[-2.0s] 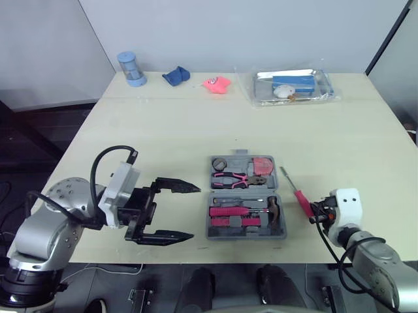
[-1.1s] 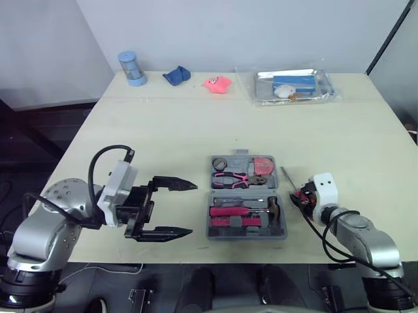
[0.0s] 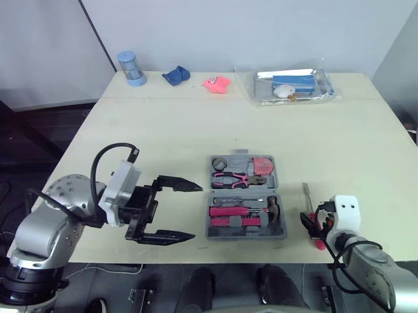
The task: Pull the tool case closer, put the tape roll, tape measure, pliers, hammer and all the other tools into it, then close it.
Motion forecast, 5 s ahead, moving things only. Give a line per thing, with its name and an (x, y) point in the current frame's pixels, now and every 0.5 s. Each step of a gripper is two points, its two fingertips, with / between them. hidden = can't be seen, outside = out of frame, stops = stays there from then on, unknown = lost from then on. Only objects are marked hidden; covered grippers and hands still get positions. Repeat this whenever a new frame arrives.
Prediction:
pink-handled screwdriver: (315, 222) (315, 222) (315, 222) (315, 222) (315, 222) (311, 221) (317, 222) (316, 222) (315, 218) (315, 208) (329, 202)
left gripper: (203, 190)/(195, 236) (202, 188)/(197, 233) (194, 195)/(188, 240) (194, 196)/(188, 242) (195, 197)/(188, 244) (195, 196)/(189, 243) (195, 193)/(189, 239) (195, 192)/(189, 239) (196, 192)/(190, 238) (199, 194)/(194, 240) (204, 189)/(199, 235)
right gripper: (300, 213)/(323, 209) (302, 205)/(321, 188) (325, 233)/(310, 201) (323, 225)/(305, 205) (322, 217)/(300, 210) (313, 215)/(311, 213) (321, 214)/(304, 213) (319, 217)/(302, 217) (316, 216)/(311, 217) (313, 211)/(314, 205) (323, 200)/(329, 198)

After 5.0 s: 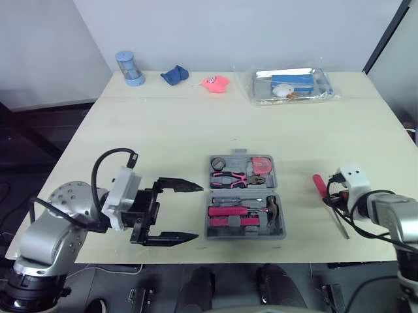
pink-handled screwdriver: (329, 202) (312, 199) (312, 200) (312, 200) (315, 200) (268, 205) (242, 222) (240, 227) (239, 230) stops
left gripper: (204, 189)/(199, 235) (204, 187)/(200, 233) (206, 189)/(201, 235) (205, 188)/(200, 234) (201, 187)/(195, 232) (185, 192)/(180, 237) (170, 200)/(163, 245) (169, 205)/(161, 250) (168, 209)/(160, 254) stops
right gripper: (323, 200)/(329, 198) (307, 196)/(314, 194) (297, 195)/(320, 191) (298, 196)/(317, 193) (309, 200)/(315, 198) (263, 209)/(266, 198) (247, 224)/(248, 218) (244, 230)/(245, 223) (242, 233)/(242, 226) (239, 238)/(239, 222) (233, 230)/(231, 220)

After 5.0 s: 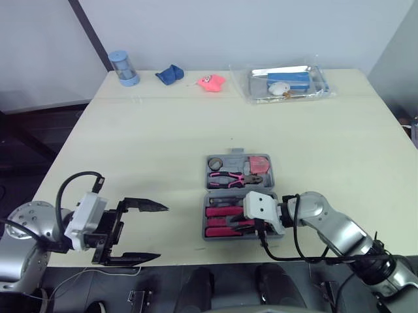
pink-handled screwdriver: (240, 231) (240, 231) (240, 231) (240, 231) (240, 231) (240, 231) (240, 234) (241, 238) (241, 242) (243, 246) (244, 250)
grey tool case: (242, 197) (242, 197) (242, 197) (242, 197) (242, 197) (242, 197) (243, 199) (244, 202) (245, 205) (246, 209) (247, 212)
black tape roll: (217, 164) (217, 164) (217, 164) (217, 164) (217, 164) (217, 164) (218, 165) (219, 167) (220, 170) (220, 172) (220, 175)
pink tape measure: (261, 165) (261, 165) (261, 165) (261, 165) (261, 165) (261, 165) (262, 167) (264, 170) (265, 172) (265, 175) (265, 177)
pink and black pliers: (238, 180) (238, 180) (238, 180) (238, 180) (238, 180) (238, 180) (238, 182) (239, 184) (239, 187) (240, 190) (240, 193)
pink-handled hammer: (245, 211) (245, 211) (245, 211) (245, 211) (245, 211) (245, 211) (245, 213) (246, 216) (247, 220) (247, 223) (248, 226)
clear tester screwdriver: (236, 200) (236, 200) (236, 200) (236, 200) (236, 200) (236, 200) (236, 202) (237, 205) (237, 208) (238, 211) (238, 215)
pink bit holder: (234, 222) (234, 222) (234, 222) (234, 222) (234, 222) (234, 222) (234, 224) (234, 227) (235, 231) (236, 235) (237, 238)
left gripper: (169, 209)/(161, 255) (170, 209)/(162, 254) (169, 192)/(171, 229) (176, 192)/(179, 203) (189, 194)/(189, 196) (198, 194)/(198, 195) (205, 195)/(205, 196) (210, 196)/(210, 198) (214, 198)/(213, 200) (214, 202)/(214, 203) (215, 206)/(214, 207)
right gripper: (233, 230)/(231, 220) (234, 228)/(234, 224) (252, 205)/(252, 203) (274, 193)/(274, 191) (275, 192)/(275, 190) (272, 191)/(272, 190) (271, 193)/(271, 191) (273, 197)/(273, 195) (274, 201)/(274, 199) (275, 203)/(275, 202) (276, 206)/(276, 205)

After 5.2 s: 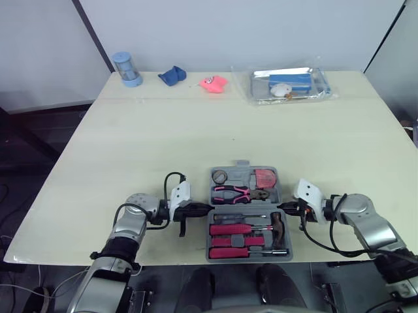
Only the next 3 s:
grey tool case: (247, 213) (247, 213) (247, 213) (245, 213) (244, 211) (245, 212) (249, 229)
left gripper: (215, 207)/(214, 209) (204, 206)/(204, 207) (222, 236)/(222, 238) (225, 240)/(225, 242) (226, 240)/(226, 242) (220, 232)/(220, 234) (171, 224)/(173, 233)
right gripper: (276, 207)/(276, 206) (288, 188)/(291, 183) (269, 181)/(269, 179) (259, 175)/(259, 173) (259, 177)/(259, 175) (264, 182)/(264, 180) (279, 227)/(274, 207)

